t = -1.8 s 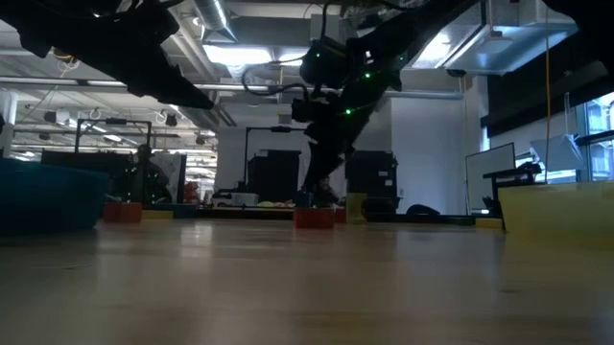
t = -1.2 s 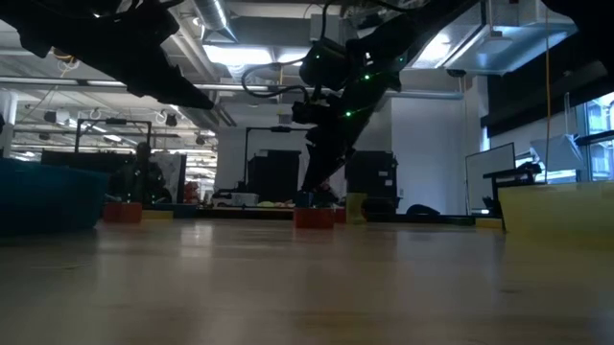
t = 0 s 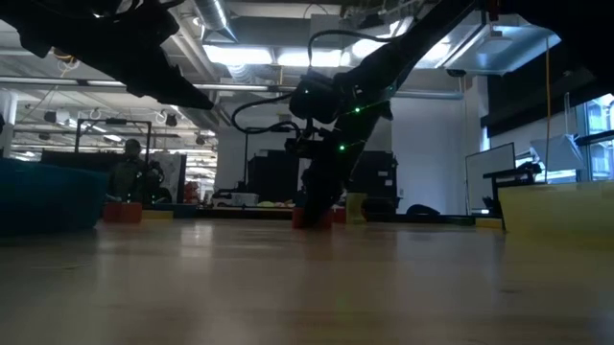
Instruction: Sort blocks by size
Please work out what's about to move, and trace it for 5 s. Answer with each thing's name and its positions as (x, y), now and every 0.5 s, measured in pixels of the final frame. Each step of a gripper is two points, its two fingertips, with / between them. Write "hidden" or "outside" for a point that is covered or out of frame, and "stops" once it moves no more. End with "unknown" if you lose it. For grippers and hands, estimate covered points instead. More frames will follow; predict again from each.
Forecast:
red rectangular block: (312, 218) (310, 215) (274, 188) (228, 156) (182, 125) (130, 111) (86, 112) hidden hidden hidden hidden
robot's left gripper: (211, 106)/(206, 103) (211, 106)/(206, 103) (204, 88)/(197, 81) (187, 58)/(179, 46) (177, 35)/(169, 19) (175, 24)/(167, 7) (175, 24)/(167, 7) (175, 24)/(167, 8) (175, 25)/(167, 8) (175, 28)/(167, 11) (175, 32)/(166, 16)
robot's right gripper: (308, 230)/(312, 226) (308, 227)/(310, 225) (270, 195)/(272, 194) (233, 167)/(235, 167) (170, 116)/(173, 118) (121, 104)/(126, 107) (74, 101)/(81, 105) (73, 128)/(82, 130) (70, 129)/(87, 134) (65, 129)/(89, 136) (81, 120)/(103, 125)

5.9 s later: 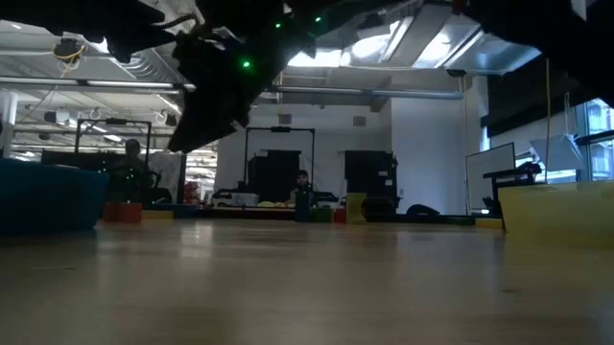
yellow arch block: (356, 208) (356, 208) (356, 208) (356, 208) (356, 208) (352, 203) (347, 197) (342, 191) (298, 139) (242, 86) (218, 58)
robot's left gripper: (173, 38)/(165, 21) (173, 40)/(165, 23) (174, 37)/(166, 20) (174, 37)/(166, 21) (174, 38)/(165, 21) (174, 38)/(165, 21) (176, 42)/(168, 26) (177, 40)/(169, 24) (185, 29)/(178, 11) (202, 42)/(197, 28) (207, 49)/(202, 34)
robot's right gripper: (174, 151)/(185, 153) (260, 160)/(271, 159) (322, 179)/(335, 176) (335, 186)/(348, 185) (343, 190)/(364, 189) (343, 200)/(364, 198) (350, 206)/(360, 204) (340, 194)/(348, 193) (296, 137)/(304, 140) (244, 59)/(249, 69) (222, 28)/(227, 38)

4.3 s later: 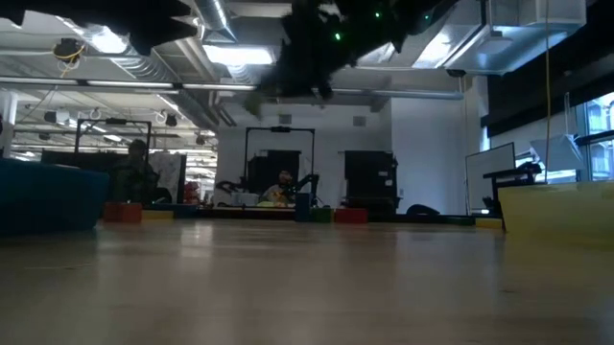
yellow arch block: (256, 101) (221, 63) (215, 50) (208, 45) (206, 45) (204, 46) (188, 64) (168, 87) (124, 110) (63, 133) (24, 147)
robot's left gripper: (196, 31)/(190, 14) (206, 46)/(200, 32) (209, 51)/(202, 36) (212, 48)/(204, 33) (218, 56)/(211, 44) (216, 50)/(212, 44) (201, 75)/(198, 68) (172, 90)/(174, 82) (59, 131)/(61, 124) (12, 142)/(9, 134) outside
robot's right gripper: (258, 89)/(265, 97) (230, 49)/(236, 59) (221, 26)/(227, 36) (213, 24)/(219, 34) (211, 23)/(216, 33) (209, 22)/(217, 39) (270, 28)/(274, 50) (293, 78)/(294, 85) (298, 94)/(298, 101) (303, 107)/(311, 116) (317, 137)/(329, 141)

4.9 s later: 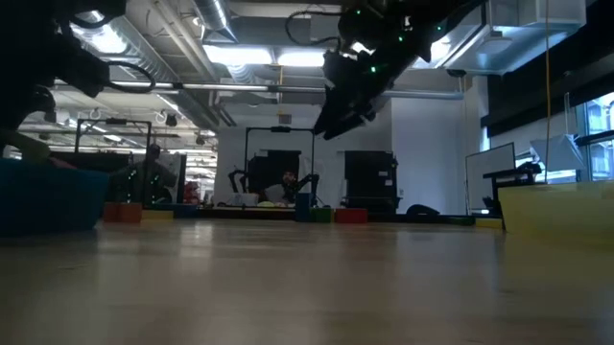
robot's left gripper: outside outside (9, 153)/outside (94, 127)/(92, 117) (133, 133)/(138, 134) (161, 133)/(167, 135) (182, 147)/(188, 142) stops
robot's right gripper: (314, 133)/(325, 139) (316, 135)/(329, 140) (316, 135)/(329, 140) (316, 135)/(329, 140) (316, 135)/(329, 140) (314, 134)/(328, 139) (299, 156)/(318, 159) (296, 176)/(313, 180) (296, 194)/(312, 196) (295, 198)/(307, 201) (292, 194)/(298, 197)

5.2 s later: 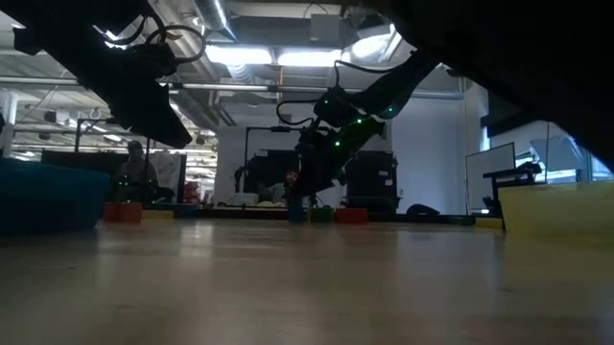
blue block: (296, 207) (295, 205) (284, 193) (248, 159) (185, 125) (107, 109) (75, 128) (75, 174) hidden hidden hidden
robot's left gripper: (184, 146)/(190, 142) (184, 146)/(190, 142) (188, 142)/(195, 137) (184, 118)/(190, 110) (188, 79)/(193, 66) (189, 70)/(194, 55) (189, 70)/(194, 56) (188, 71)/(194, 56) (184, 65)/(189, 50) (177, 79)/(181, 66) (167, 110)/(172, 101)
robot's right gripper: (292, 195)/(298, 197) (292, 195)/(298, 198) (284, 180)/(289, 185) (249, 142)/(253, 149) (190, 103)/(196, 112) (117, 87)/(127, 97) (73, 105)/(90, 113) (58, 120)/(89, 132) (102, 123)/(122, 131) (148, 97)/(160, 108) (218, 133)/(223, 141)

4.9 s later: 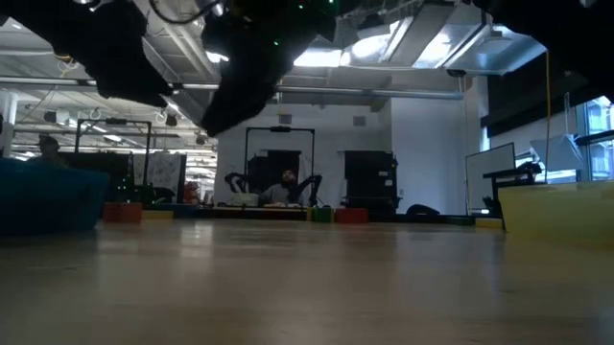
green block: (321, 215) (321, 215) (321, 215) (321, 215) (321, 215) (321, 215) (321, 215) (321, 215) (319, 215) (307, 204) (296, 193)
robot's left gripper: (167, 105)/(172, 95) (169, 123)/(174, 117) (172, 122)/(179, 114) (174, 122)/(182, 114) (174, 122)/(182, 114) (174, 122)/(182, 114) (174, 121)/(182, 115) (174, 121)/(182, 115) (174, 121)/(182, 115) (174, 121)/(182, 115) (176, 114)/(182, 107)
robot's right gripper: (206, 124)/(211, 133) (267, 122)/(271, 131) (325, 142)/(337, 142) (315, 154)/(333, 158) (312, 189)/(332, 193) (310, 201)/(330, 207) (312, 207)/(331, 213) (312, 211)/(331, 216) (317, 212)/(326, 214) (312, 205)/(320, 206) (285, 183)/(293, 185)

